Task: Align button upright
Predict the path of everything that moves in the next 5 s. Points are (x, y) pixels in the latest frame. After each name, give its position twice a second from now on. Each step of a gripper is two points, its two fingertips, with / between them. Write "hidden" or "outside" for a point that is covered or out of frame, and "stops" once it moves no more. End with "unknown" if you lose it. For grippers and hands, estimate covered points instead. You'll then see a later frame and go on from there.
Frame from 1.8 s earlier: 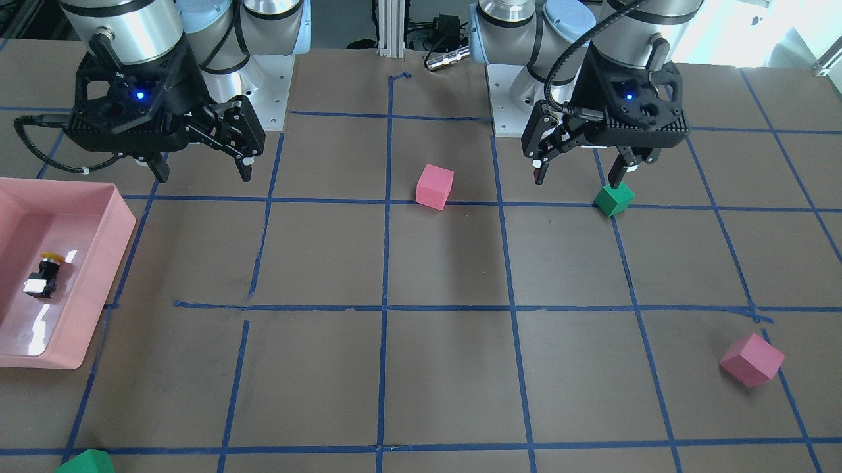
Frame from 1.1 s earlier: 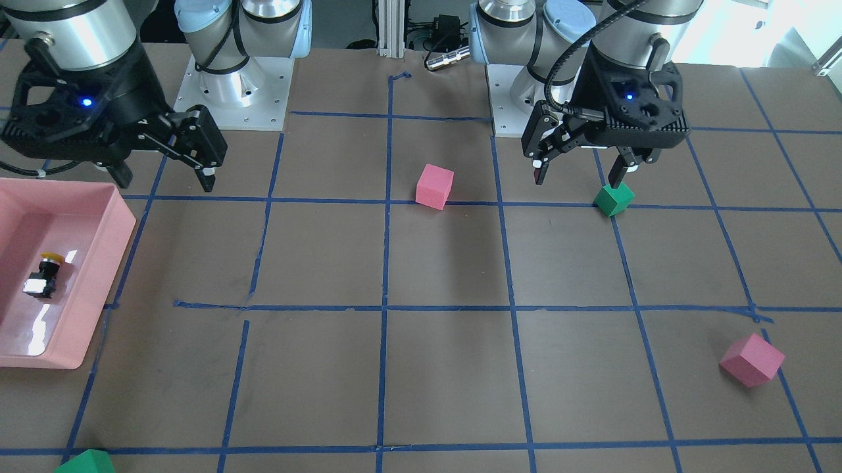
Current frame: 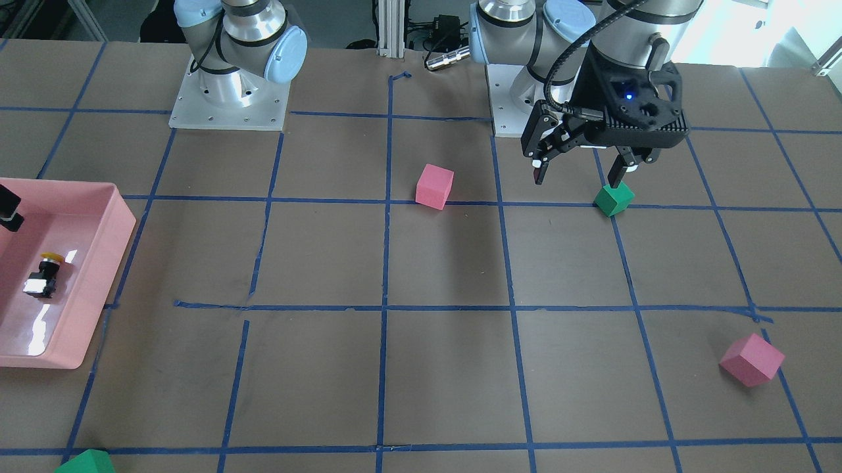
robot's right gripper: (19, 224)/outside outside (14, 269)/outside (35, 273)/outside (44, 277)/outside (44, 286)/outside (51, 296)/outside (56, 300)/(5, 296) (57, 301)/(7, 298) (65, 296)/(15, 292) (70, 292)/(20, 289)

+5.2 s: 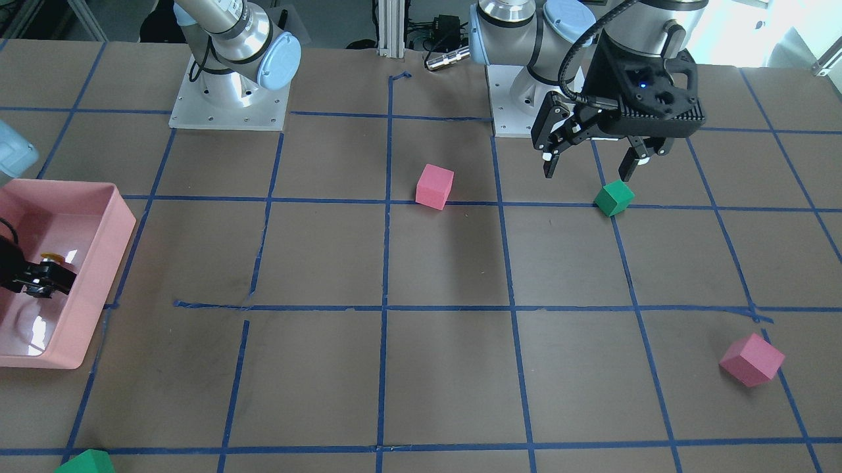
yellow-capped black push button: (43, 275) (49, 273) (55, 272) (52, 272) (53, 273) (64, 276) (74, 279) (191, 287) hidden hidden hidden
robot's right gripper: (72, 291)/(23, 288) (80, 282)/(33, 280) (72, 282)/(43, 281) (64, 283)/(43, 282) (44, 283)/(22, 282) (7, 282)/outside (49, 291)/(20, 290) (208, 298)/(181, 295) (333, 296)/(310, 292) (398, 303)/(377, 301) (407, 309)/(386, 309)

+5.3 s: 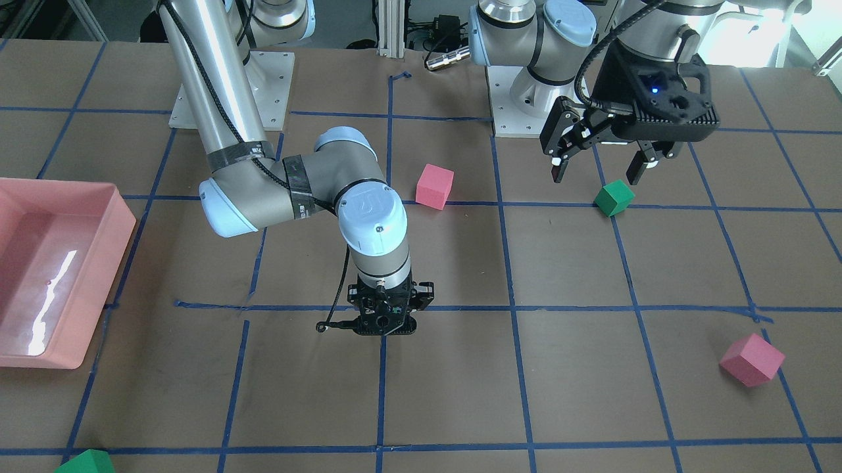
robot's left gripper: (626, 180)/(558, 178) (627, 180)/(558, 178) (628, 179)/(559, 178) (627, 180)/(558, 178) (628, 180)/(559, 178) (627, 180)/(559, 179) (629, 181)/(560, 180) (607, 203)/(544, 202) (566, 231)/(509, 235) (527, 256)/(476, 262) (472, 267)/(424, 272)
robot's right gripper: (406, 311)/(386, 311) (404, 308)/(384, 308) (404, 308)/(384, 308) (403, 306)/(383, 307) (407, 305)/(378, 305) (413, 300)/(364, 303) (343, 278)/(287, 281) (255, 224)/(191, 227) (236, 202)/(168, 203) stops

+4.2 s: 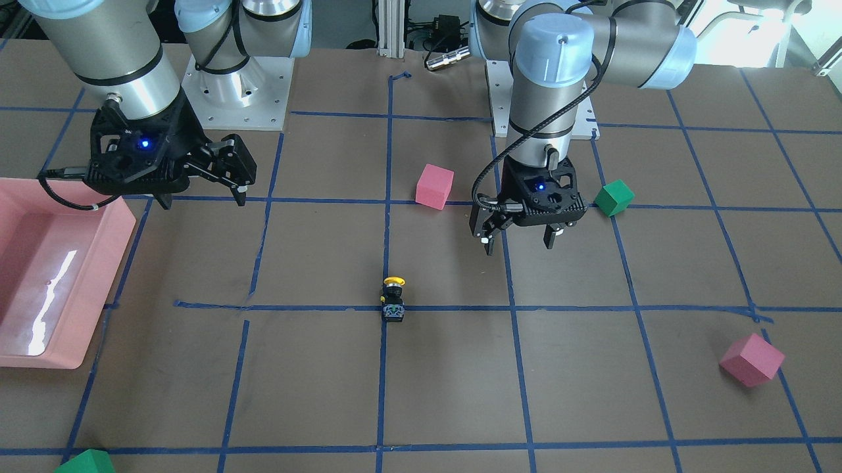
yellow-capped black push button: (393, 300) (393, 300) (393, 300) (393, 300) (393, 300) (394, 299) (395, 297) (407, 302) (423, 306) (436, 305) (423, 316)
robot's left gripper: (546, 244)/(492, 250) (498, 261)/(449, 266) (452, 275)/(405, 278) (429, 282)/(382, 282) (420, 290)/(376, 288) (415, 293)/(379, 291) (405, 293)/(388, 292) (414, 299)/(395, 298) (433, 293)/(412, 295) (437, 285)/(418, 291) (415, 292)/(403, 303)
robot's right gripper: (241, 201)/(174, 204) (243, 201)/(177, 204) (238, 203)/(170, 206) (232, 208)/(164, 210) stops

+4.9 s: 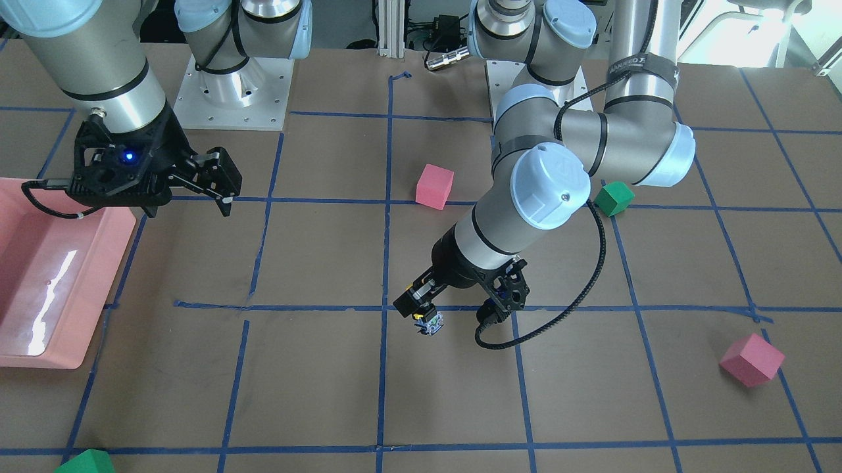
yellow-capped black push button: (425, 317) (409, 313) (393, 309) (386, 309) stops
robot's left gripper: (419, 291)/(406, 302) (390, 292)/(382, 308) (375, 289)/(369, 305) (376, 292)/(370, 307) (387, 291)/(377, 316) (412, 292)/(392, 333) (452, 240)/(422, 275) (511, 184)/(461, 194) (588, 181)/(519, 174) (617, 189)/(548, 181) (622, 195)/(554, 188)

